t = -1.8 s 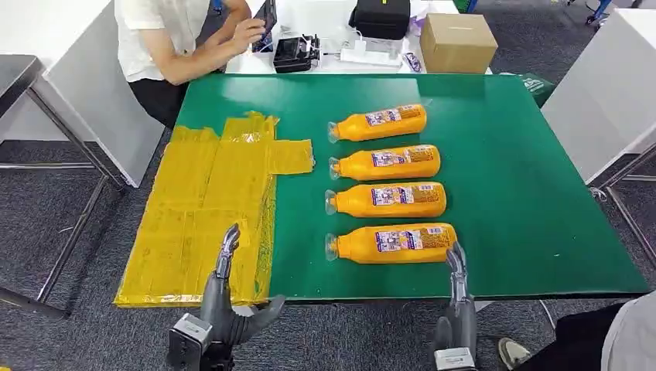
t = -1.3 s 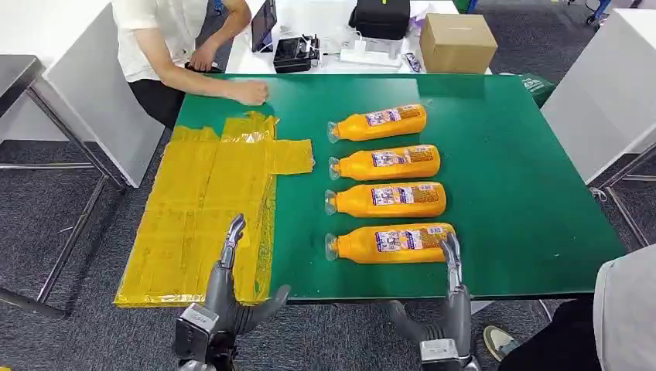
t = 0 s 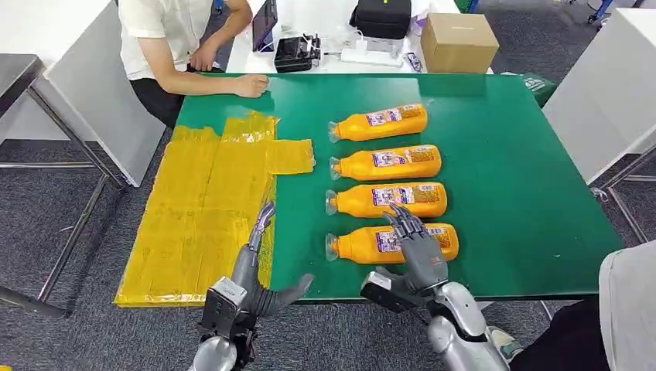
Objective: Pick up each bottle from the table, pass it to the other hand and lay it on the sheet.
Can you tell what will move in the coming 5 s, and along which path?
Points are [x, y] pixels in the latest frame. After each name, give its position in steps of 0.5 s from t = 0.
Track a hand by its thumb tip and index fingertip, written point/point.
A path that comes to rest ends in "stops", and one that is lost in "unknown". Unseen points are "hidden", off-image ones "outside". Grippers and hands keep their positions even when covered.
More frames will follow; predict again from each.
orange detergent bottle: [394, 244] [394, 244] [394, 244] [392, 242] [391, 239] [390, 236] [386, 235] [376, 235] [339, 242] [311, 232] [284, 230]
left robot hand: [312, 276]/[273, 203] [311, 272]/[273, 200] [311, 273]/[273, 202] [307, 271]/[268, 201] [305, 270]/[265, 201] [305, 270]/[265, 202] [304, 268]/[262, 202] [295, 266]/[257, 207] [285, 272]/[258, 223] [291, 275]/[267, 228] [289, 267]/[264, 224]
right robot hand: [375, 270]/[385, 212] [381, 274]/[391, 217] [397, 266]/[401, 216] [396, 263]/[406, 212] [397, 260]/[411, 210] [402, 256]/[411, 215] [407, 256]/[408, 216] [394, 260]/[399, 220] [349, 272]/[360, 227] [319, 265]/[331, 217] [300, 264]/[311, 218]

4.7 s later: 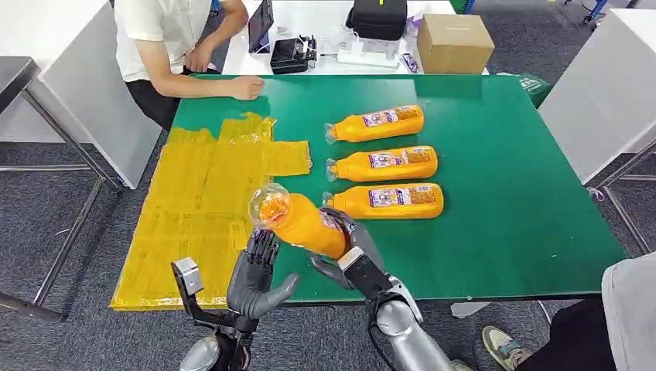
orange detergent bottle: [303, 223] [272, 235] [259, 240] [252, 244] [251, 243] [228, 238] [212, 227] [200, 218] [207, 215] stops
left robot hand: [296, 275]/[271, 228] [285, 262]/[260, 221] [282, 254]/[252, 203] [275, 253]/[252, 206] [275, 249]/[257, 218] [248, 239]/[220, 215] [233, 235]/[218, 204] [224, 232]/[220, 193] [238, 233]/[238, 180] [251, 233]/[250, 177] [234, 225]/[215, 164]
right robot hand: [311, 257]/[323, 209] [293, 269]/[302, 223] [281, 275]/[289, 232] [279, 281]/[285, 232] [272, 277]/[263, 224] [263, 299]/[276, 230] [277, 306]/[286, 238] [290, 313]/[293, 245] [297, 325]/[289, 249] [294, 322]/[288, 253] [303, 313]/[307, 249]
human hand on the left: [258, 78]/[263, 84] [259, 77]/[264, 83] [259, 77]/[264, 83] [259, 77]/[264, 83] [259, 76]/[264, 82] [259, 77]/[264, 82] [256, 75]/[262, 80] [254, 73]/[260, 78] [256, 70]/[263, 76] [255, 71]/[262, 77] [268, 113]/[279, 114]
human hand on the right: [188, 58]/[191, 71] [188, 57]/[191, 70] [188, 57]/[191, 70] [188, 57]/[191, 70] [186, 56]/[191, 70] [188, 57]/[191, 70] [155, 70]/[161, 84] [128, 80]/[138, 95] [128, 78]/[138, 94] [125, 89]/[129, 100] [123, 91]/[122, 100]

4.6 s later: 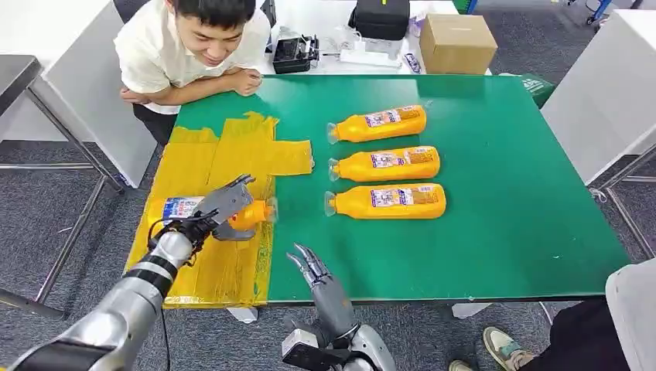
orange detergent bottle: [209, 213] [209, 213] [209, 213] [209, 213] [209, 213] [214, 190] [223, 134] [222, 127] stops
orange detergent bottle: [386, 201] [386, 201] [392, 214] [402, 229] [404, 218] [407, 216] [416, 219] [417, 230] [341, 230] [290, 232] [265, 241]
left robot hand: [253, 234]/[252, 177] [229, 223]/[205, 161] [231, 239]/[200, 171] [262, 272]/[239, 199] [270, 273]/[245, 200] [269, 277]/[243, 205] [266, 286]/[241, 214] [256, 279]/[229, 218] [269, 284]/[253, 235] [279, 276]/[259, 228] [280, 259]/[255, 207]
right robot hand: [293, 321]/[288, 254] [305, 311]/[312, 248] [341, 285]/[355, 222] [388, 250]/[400, 190] [394, 239]/[401, 191] [396, 237]/[402, 194] [404, 237]/[413, 202] [415, 249]/[418, 212] [344, 256]/[348, 213] [298, 261]/[304, 214] [279, 276]/[285, 224]
human hand on the left: [255, 71]/[261, 78] [271, 123]/[284, 123] [309, 182]/[316, 186] [354, 219]/[346, 235] [334, 201]/[329, 218] [282, 169]/[280, 187] [248, 129]/[238, 148] [256, 141]/[258, 152] [262, 174]/[261, 183] stops

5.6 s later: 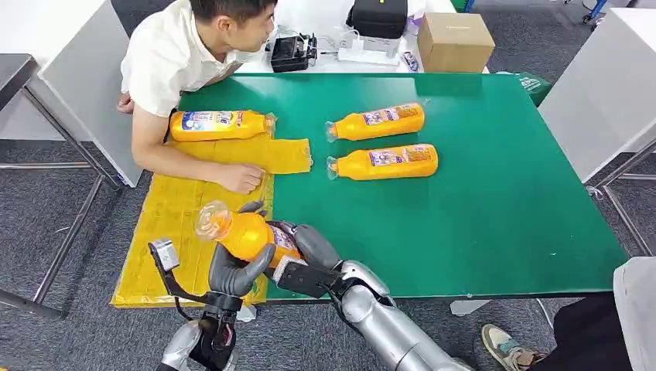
orange detergent bottle: [252, 238] [244, 237] [236, 236] [218, 231] [197, 225] [199, 222] [207, 220] [211, 219] stops
orange detergent bottle: [385, 162] [385, 162] [385, 162] [385, 162] [385, 162] [387, 163] [388, 163] [393, 172] [402, 194] [410, 215] [410, 215]
left robot hand: [273, 246]/[260, 202] [264, 241]/[247, 202] [256, 236]/[234, 202] [242, 236]/[228, 199] [227, 237]/[222, 196] [242, 238]/[235, 192] [263, 239]/[253, 187] [268, 240]/[250, 182] [250, 239]/[218, 179] [232, 239]/[185, 176] [233, 235]/[182, 170]
right robot hand: [269, 275]/[273, 222] [268, 279]/[274, 221] [267, 283]/[275, 220] [271, 286]/[277, 223] [277, 289]/[279, 229] [285, 291]/[287, 232] [293, 292]/[296, 234] [315, 285]/[319, 228] [356, 266]/[363, 210] [397, 247]/[406, 192] [404, 236]/[414, 189]
human hand on the left: [260, 171]/[260, 180] [261, 171]/[260, 180] [261, 171]/[260, 180] [262, 162]/[262, 171] [263, 151]/[263, 158] [265, 149]/[265, 156] [266, 149]/[266, 157] [283, 157]/[282, 167] [321, 180]/[319, 194] [359, 202]/[356, 220] [262, 194]/[260, 226]
bystander's human hand: outside outside outside outside [607, 138]/[584, 136] outside outside outside outside [653, 41]/[644, 45] outside

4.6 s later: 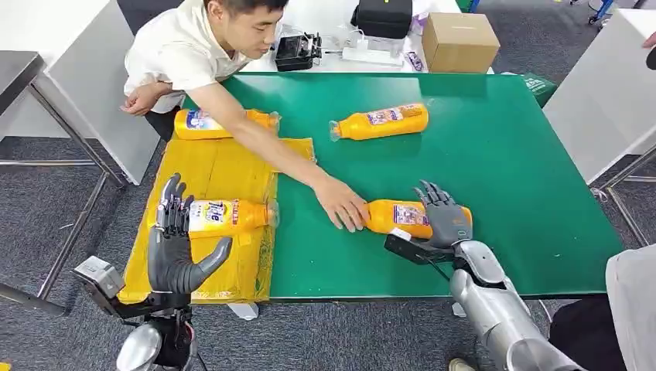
orange detergent bottle: [210, 217] [208, 214] [224, 172] [231, 154] [227, 151] stops
orange detergent bottle: [412, 219] [409, 214] [409, 215] [410, 217] [370, 218] [323, 224] [289, 234] [255, 243] [228, 242] [206, 233] [206, 228]
left robot hand: [229, 239]/[178, 175] [234, 234]/[183, 169] [232, 242]/[182, 181] [230, 243]/[181, 184] [244, 250]/[207, 194] [256, 256]/[230, 201] [261, 257]/[240, 200] [267, 257]/[249, 199] [256, 251]/[231, 202] [234, 242]/[193, 206] [231, 236]/[199, 205]
right robot hand: [405, 243]/[415, 189] [404, 234]/[414, 189] [410, 237]/[422, 194] [419, 241]/[428, 200] [380, 250]/[389, 207] [335, 262]/[345, 214] [308, 272]/[316, 221] [281, 282]/[286, 228] [276, 295]/[270, 234] [286, 311]/[262, 240] [290, 312]/[262, 241]
human hand on the left: [367, 206]/[364, 225] [236, 191]/[234, 226] [254, 164]/[245, 186] [254, 180]/[246, 192] [245, 196]/[239, 206] [242, 195]/[235, 206] [241, 194]/[235, 205] [240, 194]/[234, 205] [240, 194]/[234, 205] [241, 194]/[235, 205] [227, 180]/[222, 191]

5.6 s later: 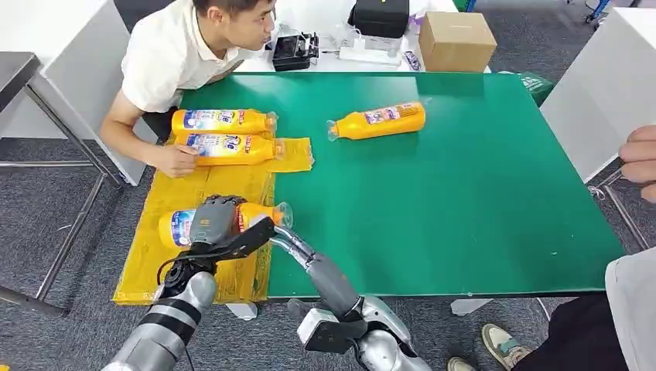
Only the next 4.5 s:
orange detergent bottle: [222, 223] [229, 224] [236, 224] [235, 224] [235, 224] [235, 224] [235, 224] [235, 224] [230, 194] [227, 174]
orange detergent bottle: [378, 121] [379, 121] [380, 122] [382, 125] [390, 151] [396, 228] [399, 232] [392, 218] [383, 212] [348, 210]
left robot hand: [242, 234]/[240, 198] [258, 236]/[248, 190] [275, 238]/[256, 182] [229, 231]/[190, 181] [213, 247]/[165, 189] [218, 249]/[171, 188] [229, 249]/[186, 185] [239, 249]/[198, 184] [243, 249]/[205, 184] [258, 261]/[229, 197]
right robot hand: [290, 302]/[268, 236] [296, 301]/[276, 237] [301, 299]/[284, 238] [323, 298]/[333, 233] [385, 277]/[402, 218] [403, 265]/[415, 209] [415, 258]/[421, 203] [413, 251]/[418, 200] [408, 247]/[412, 202] [372, 254]/[379, 206]
human hand on the left: [198, 152]/[196, 163] [196, 149]/[195, 160] [195, 146]/[195, 157] [325, 126]/[331, 121] [355, 154]/[348, 169] [347, 213]/[338, 232] [350, 218]/[340, 239] [283, 202]/[272, 230] [257, 176]/[257, 202] [224, 188]/[223, 208]
human hand on the right: outside outside [137, 106]/[133, 113] [127, 99]/[119, 107] [127, 99]/[119, 108] [127, 99]/[119, 108] [127, 99]/[119, 108] [126, 101]/[119, 111] outside outside
bystander's human hand: [646, 137]/[628, 136] outside outside outside outside outside outside [650, 55]/[639, 68] outside outside

